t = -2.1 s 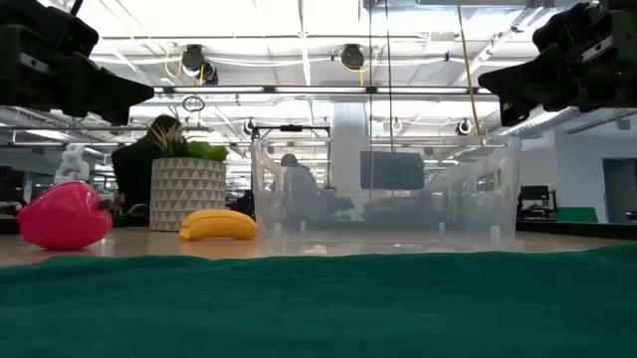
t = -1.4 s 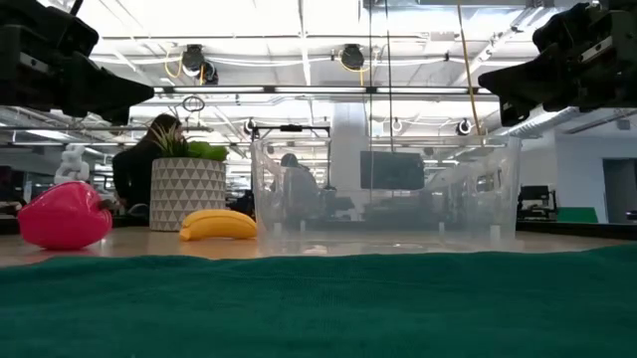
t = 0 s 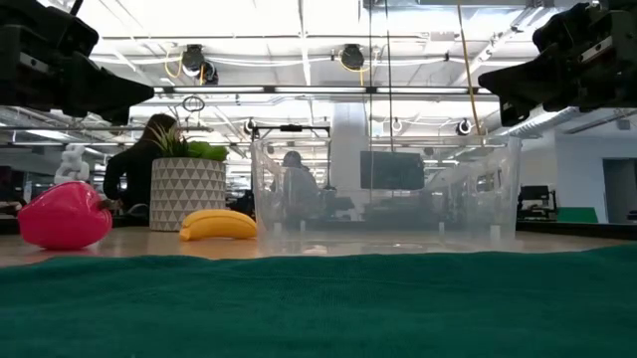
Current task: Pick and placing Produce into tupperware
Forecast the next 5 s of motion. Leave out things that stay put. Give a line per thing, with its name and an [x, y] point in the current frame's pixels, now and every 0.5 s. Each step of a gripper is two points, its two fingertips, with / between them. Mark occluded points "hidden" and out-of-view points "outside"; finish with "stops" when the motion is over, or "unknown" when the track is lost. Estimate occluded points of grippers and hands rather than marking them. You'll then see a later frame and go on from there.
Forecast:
robot's left gripper: [153, 94]/[151, 92] [153, 94]/[151, 92] [153, 94]/[151, 92] [153, 94]/[151, 92] [153, 94]/[151, 92] [157, 89]/[155, 87] [157, 83]/[156, 81] [158, 72]/[156, 71] [166, 25]/[165, 22] [214, 25]/[213, 23] [233, 21]/[232, 19]

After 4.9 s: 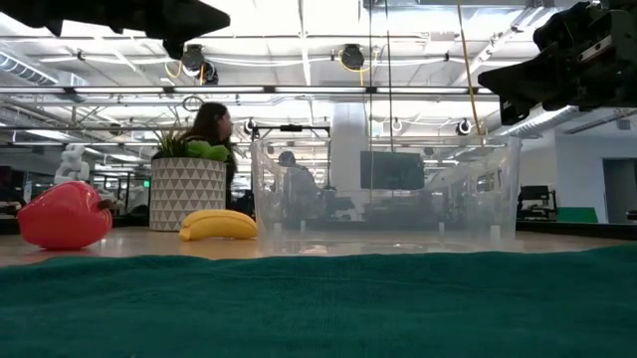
robot's left gripper: [231, 20]/[231, 18] [237, 30]/[237, 29] [248, 21]/[249, 20] [250, 13]/[250, 11] [250, 47]/[251, 45] [244, 70]/[244, 68] [235, 80]/[235, 78] [230, 83]/[230, 82] [237, 101]/[237, 101] stops

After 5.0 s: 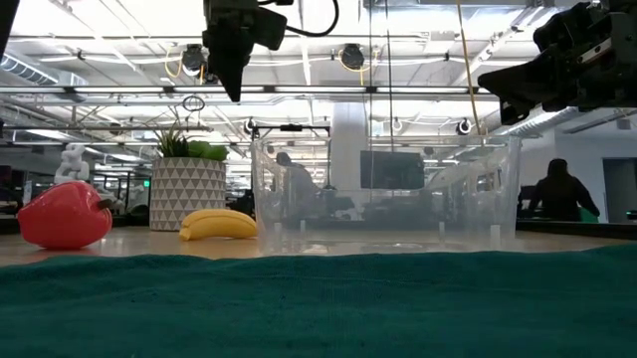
robot's left gripper: [237, 102]/[237, 102] [237, 102]/[237, 100] [236, 105]/[238, 97] [235, 106]/[239, 94] [234, 131]/[239, 119] [222, 153]/[231, 145] [235, 151]/[241, 140] [222, 180]/[228, 173] [223, 186]/[229, 180] [229, 187]/[236, 182] [231, 206]/[237, 205]

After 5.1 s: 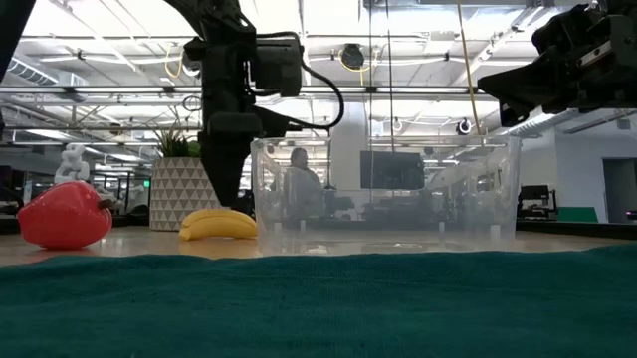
robot's left gripper: [229, 208]/[235, 207] [220, 208]/[225, 208] [226, 208]/[232, 207] [218, 226]/[225, 228] [225, 232]/[233, 235] [219, 249]/[224, 257] [219, 248]/[223, 255] [220, 235]/[222, 239] [223, 217]/[225, 220] [221, 217]/[225, 220] [207, 229]/[212, 234]

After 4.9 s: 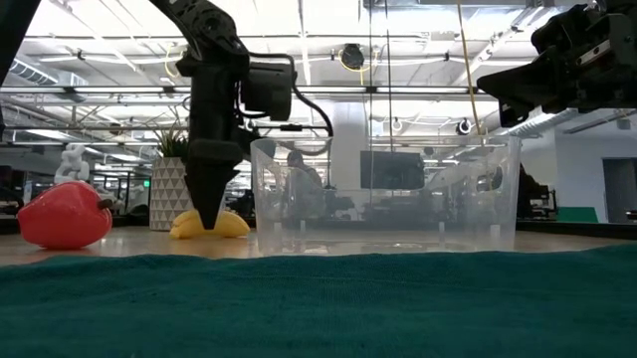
yellow toy banana bunch: [210, 224] [209, 224] [209, 225] [209, 222] [210, 215] [213, 210] [212, 196] [210, 160] [206, 144] [224, 117] [227, 80]
robot's left gripper: [207, 227]/[212, 232] [211, 236]/[217, 241] [211, 237]/[215, 240] [211, 237]/[213, 240] [211, 227]/[213, 230] [216, 222]/[218, 224] [214, 209]/[216, 211] [217, 169]/[219, 167] [212, 156]/[213, 153] [229, 131]/[229, 126] [234, 96]/[234, 89]

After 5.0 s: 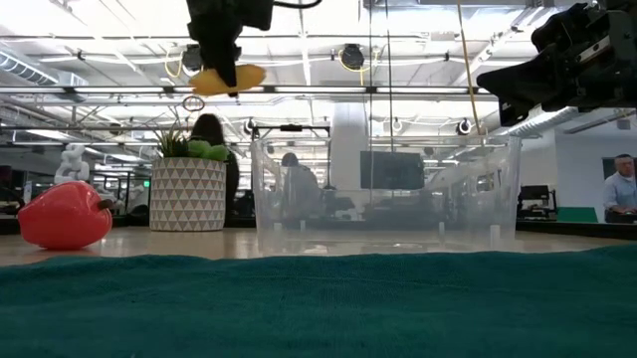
yellow toy banana bunch: [227, 80] [220, 52] [215, 6] hidden hidden hidden hidden hidden hidden hidden hidden
robot's left gripper: [234, 96]/[234, 89] [232, 67]/[230, 58] [228, 14]/outside outside outside outside outside outside outside outside outside

